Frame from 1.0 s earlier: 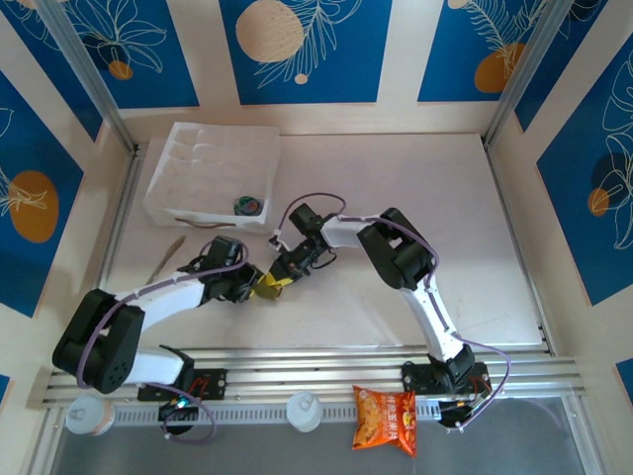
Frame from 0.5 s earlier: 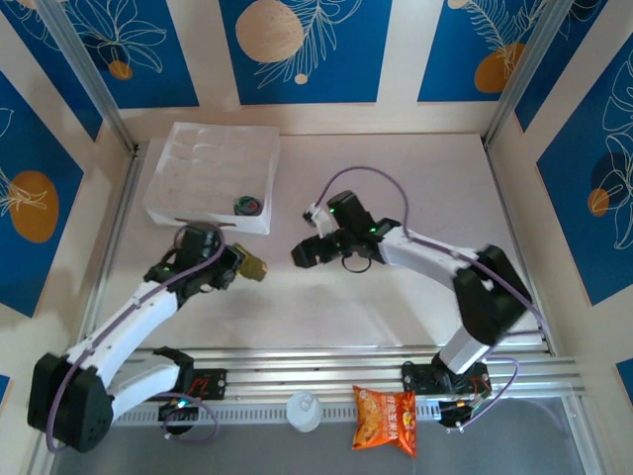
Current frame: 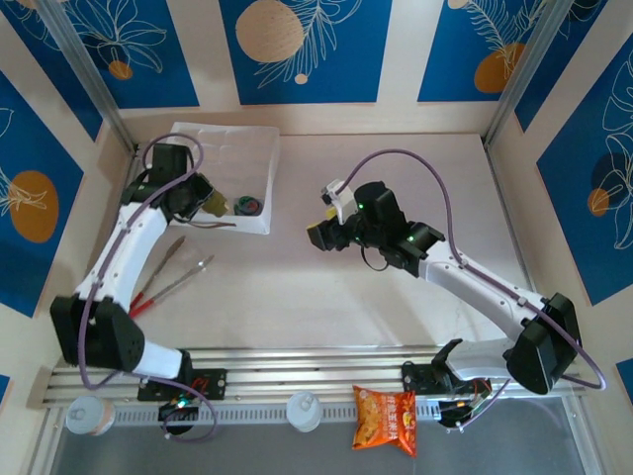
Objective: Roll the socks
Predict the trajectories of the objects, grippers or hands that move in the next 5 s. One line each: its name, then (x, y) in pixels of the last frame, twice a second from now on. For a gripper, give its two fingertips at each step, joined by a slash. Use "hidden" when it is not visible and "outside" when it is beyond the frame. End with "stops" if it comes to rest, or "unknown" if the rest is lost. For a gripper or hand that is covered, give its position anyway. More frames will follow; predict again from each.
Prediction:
olive-yellow rolled socks: (212, 201) (215, 198) (217, 183) (222, 191) (226, 197) (224, 200) (221, 204) (223, 209) (223, 212) (223, 218) (221, 219)
green patterned rolled socks: (248, 207) (247, 199) (247, 196) (247, 196) (248, 198) (246, 201) (245, 206) (246, 211) (246, 216) stops
robot's left gripper: (201, 196)/(205, 192) (208, 192)/(213, 189) (209, 176)/(214, 173) (212, 180)/(217, 178) (221, 187)/(226, 186) (219, 192)/(225, 191) (213, 190)/(219, 189) (221, 203)/(227, 203) (222, 211)/(227, 211) (212, 220)/(237, 213) (213, 208)/(229, 199)
robot's right gripper: (310, 228)/(326, 215) (318, 243)/(335, 228) (320, 249)/(336, 234) (321, 251)/(337, 236) (322, 252)/(338, 238) (322, 254)/(338, 240) (322, 256)/(338, 243) (321, 257)/(337, 244) (321, 260)/(337, 247) stops

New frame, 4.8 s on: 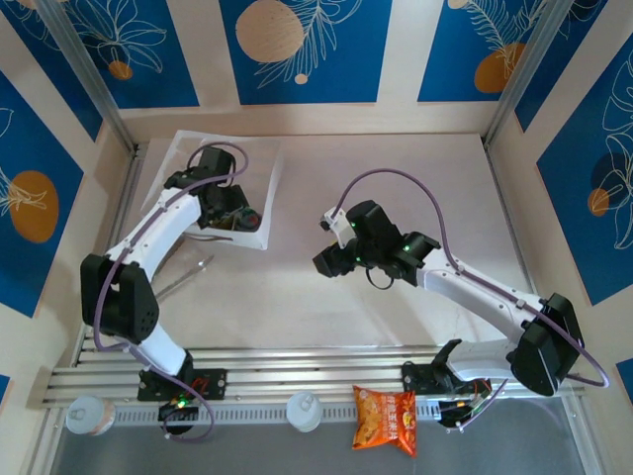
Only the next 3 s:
olive-yellow rolled socks: (222, 219) (221, 220) (214, 227) (213, 229) (216, 224) (218, 218) (221, 212)
green patterned rolled socks: (247, 221) (247, 221) (242, 231) (241, 234) (244, 228) (246, 222) (249, 216)
robot's left gripper: (213, 217)/(238, 205) (215, 221)/(220, 218) (202, 225)/(224, 210) (169, 233)/(198, 205) (151, 280)/(188, 267) (170, 243)/(205, 238) (177, 231)/(212, 229)
robot's right gripper: (317, 259)/(333, 247) (318, 258)/(333, 246) (322, 252)/(338, 241) (387, 226)/(426, 227) (406, 272)/(442, 268) (399, 227)/(430, 225) (398, 222)/(429, 220)

